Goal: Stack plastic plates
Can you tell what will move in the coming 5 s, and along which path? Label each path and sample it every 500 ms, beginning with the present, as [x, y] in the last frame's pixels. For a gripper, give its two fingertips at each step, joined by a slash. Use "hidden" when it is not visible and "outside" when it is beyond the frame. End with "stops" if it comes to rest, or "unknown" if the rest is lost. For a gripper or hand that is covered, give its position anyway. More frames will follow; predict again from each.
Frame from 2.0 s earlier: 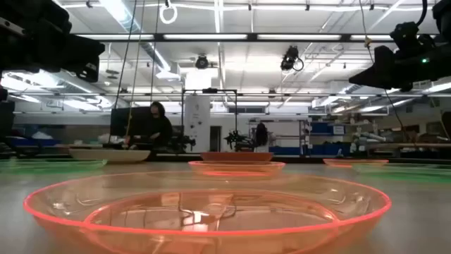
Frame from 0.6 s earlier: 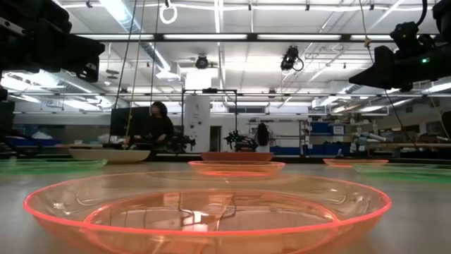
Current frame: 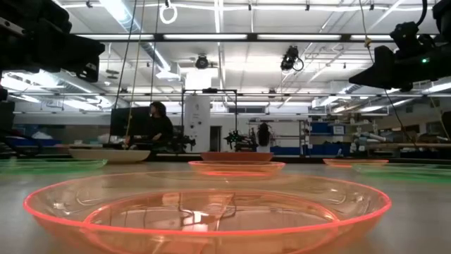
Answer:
robot's left gripper: [104, 50]/[100, 47] [104, 50]/[100, 47] [104, 50]/[100, 47] [105, 5]/outside outside outside outside outside outside outside outside

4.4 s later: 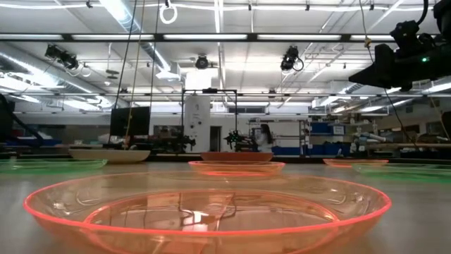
light grey plate: hidden hidden [1, 141] [24, 80] [81, 56] [153, 84] [224, 112] [237, 129] [236, 144] [236, 150] [233, 149]
robot's left gripper: outside outside outside outside [92, 25]/[90, 25] [211, 71]/[210, 71] [226, 104]/[226, 104] [229, 142]/[228, 142] [232, 145]/[232, 146] [228, 153]/[227, 154] [225, 152]/[223, 156]
robot's right gripper: [350, 79]/[352, 80] [350, 79]/[352, 80] [350, 79]/[352, 80] [350, 79]/[352, 80] [350, 79]/[352, 80] [350, 78]/[352, 79] [347, 69]/[349, 72] [347, 67]/[348, 69] stops

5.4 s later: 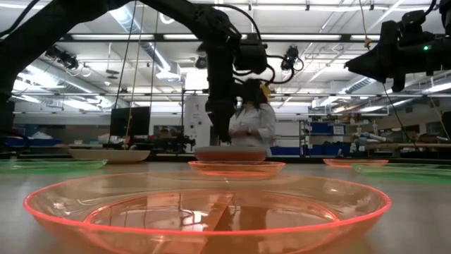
beige plate: [110, 156] [110, 156] [110, 156] [110, 156] [110, 155] [121, 145] [162, 120] [219, 117] [230, 136] [231, 144] [231, 146]
robot's left gripper: [225, 139]/[224, 142] [196, 88]/[197, 88] [121, 120]/[126, 122] [116, 153]/[121, 155] [116, 162]/[117, 163] [125, 150]/[125, 151] [140, 113]/[140, 113] [209, 114]/[209, 115] [214, 143]/[214, 144] [218, 151]/[217, 153] [217, 150]/[215, 152]

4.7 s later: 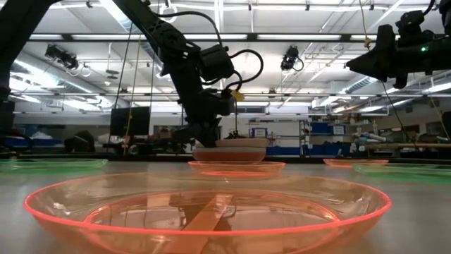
translucent orange plate: [237, 169] [237, 169] [237, 169] [237, 169] [237, 169] [237, 169] [236, 168] [236, 167] [257, 130] [331, 128] [358, 141]
robot's left gripper: [217, 152]/[215, 154] [221, 142]/[217, 146] [197, 111]/[194, 113] [198, 46]/[196, 43] outside outside stops
robot's right gripper: [347, 65]/[350, 68] [347, 65]/[352, 70] [340, 73]/[343, 79] [314, 56]/[312, 64] [272, 110]/[268, 110] [264, 169]/[259, 158] [269, 172]/[264, 163] [267, 173]/[267, 172] [277, 136]/[277, 136] [338, 121]/[338, 121] [348, 137]/[348, 137]

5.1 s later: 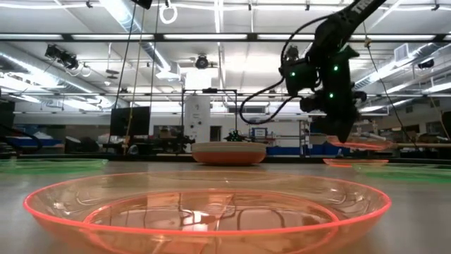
translucent orange plate: [360, 143] [359, 150] [357, 156] [357, 161] stops
translucent orange plate: [207, 213] [207, 213] [207, 213] [207, 213] [207, 213] [207, 213] [207, 213] [207, 213] [203, 212] [187, 209] [221, 173]
robot's right gripper: [343, 142]/[343, 141] [341, 160]/[341, 160] [340, 161]/[341, 160] [334, 153]/[337, 150] [320, 137]/[322, 135] [318, 66]/[313, 69] outside [421, 224]/[339, 174] [359, 212]/[316, 186] [338, 206]/[314, 191] [315, 171]/[314, 171]

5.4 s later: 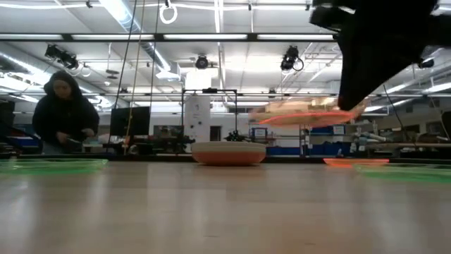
translucent orange plate: [307, 113] [371, 114] [357, 138] [351, 149] [353, 159] stops
robot's right gripper: [343, 108]/[343, 108] [378, 117]/[378, 117] [352, 136]/[352, 136] [341, 146]/[341, 146] [344, 159]/[344, 159] [345, 159]/[345, 158] [349, 145]/[350, 141] [398, 130]/[397, 130] [444, 158]/[433, 151] [427, 170]/[423, 165] [419, 171]/[417, 167]

